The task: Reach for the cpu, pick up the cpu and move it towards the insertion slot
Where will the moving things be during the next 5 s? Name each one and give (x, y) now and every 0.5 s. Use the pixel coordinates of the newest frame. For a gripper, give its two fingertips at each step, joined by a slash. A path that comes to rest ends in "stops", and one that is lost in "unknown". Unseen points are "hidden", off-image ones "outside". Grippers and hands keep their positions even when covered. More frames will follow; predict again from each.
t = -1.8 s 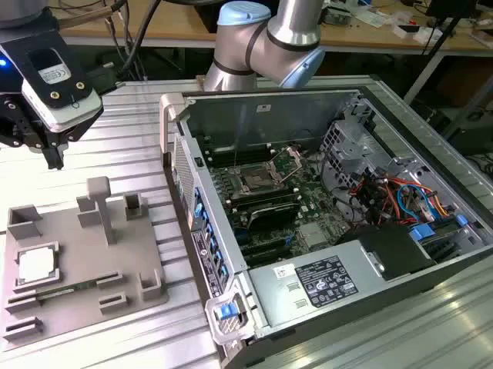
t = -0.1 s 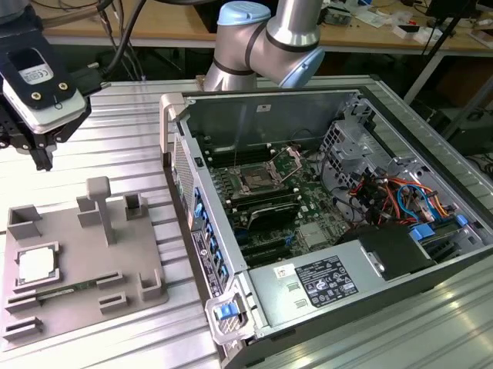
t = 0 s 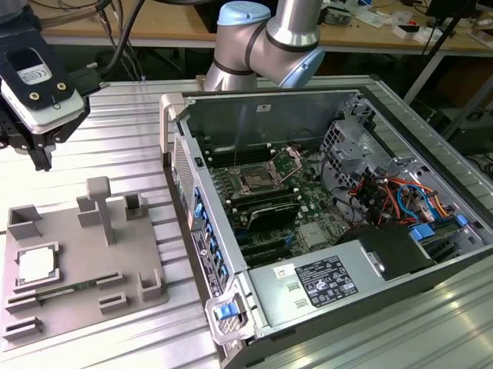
gripper: (46, 166)/(46, 167) (42, 167)/(41, 167) (46, 167)/(26, 170) (48, 167)/(2, 173) (54, 163)/outside (54, 164)/outside (57, 163)/outside (49, 170)/outside (44, 180)/outside (44, 189)/outside (41, 199)/outside

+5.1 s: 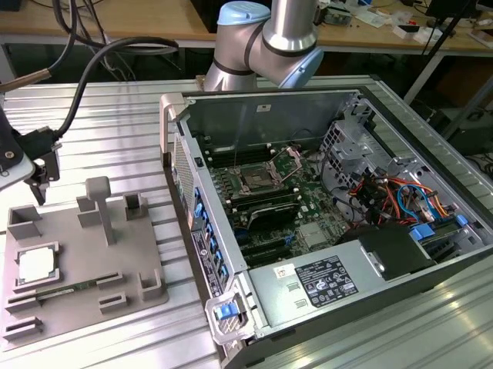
gripper: (41, 200)/outside (41, 202)/outside (41, 202)/outside (42, 203)/outside (42, 203)/outside (43, 205)/outside (44, 208)/outside (45, 211)/outside stops

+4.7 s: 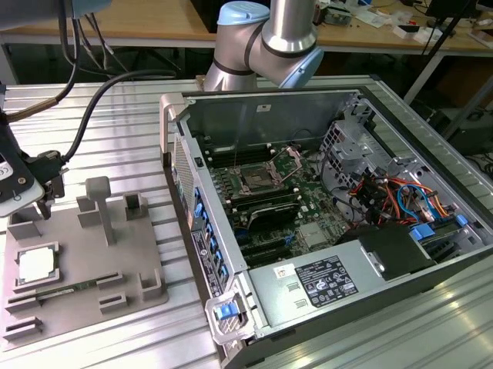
gripper: (47, 214)/outside (47, 214)/outside (48, 216)/outside (49, 218)/outside (50, 219)/outside (52, 222)/outside (53, 224)/outside (53, 225)/outside (54, 226)/(0, 236) stops

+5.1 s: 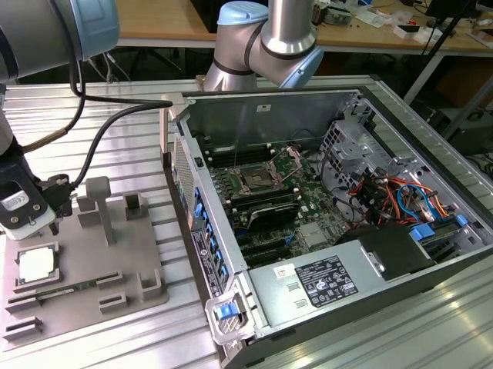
gripper: (55, 229)/(2, 238) (55, 229)/(2, 239) (55, 229)/(3, 239) (55, 229)/(3, 239) (56, 232)/(4, 241) (56, 234)/(4, 243) (57, 238)/(5, 247) (59, 244)/(7, 253) stops

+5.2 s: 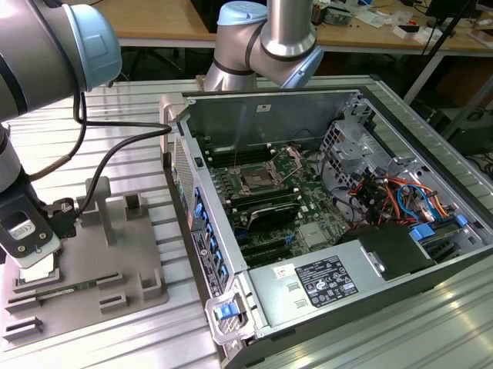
gripper: (60, 247)/(8, 257) (61, 251)/(10, 261) (61, 254)/(12, 264) (62, 255)/(12, 265) (63, 256)/(13, 267) (63, 257)/(14, 268) (62, 258)/(16, 268) (60, 259)/(19, 268) (57, 260)/(23, 268) stops

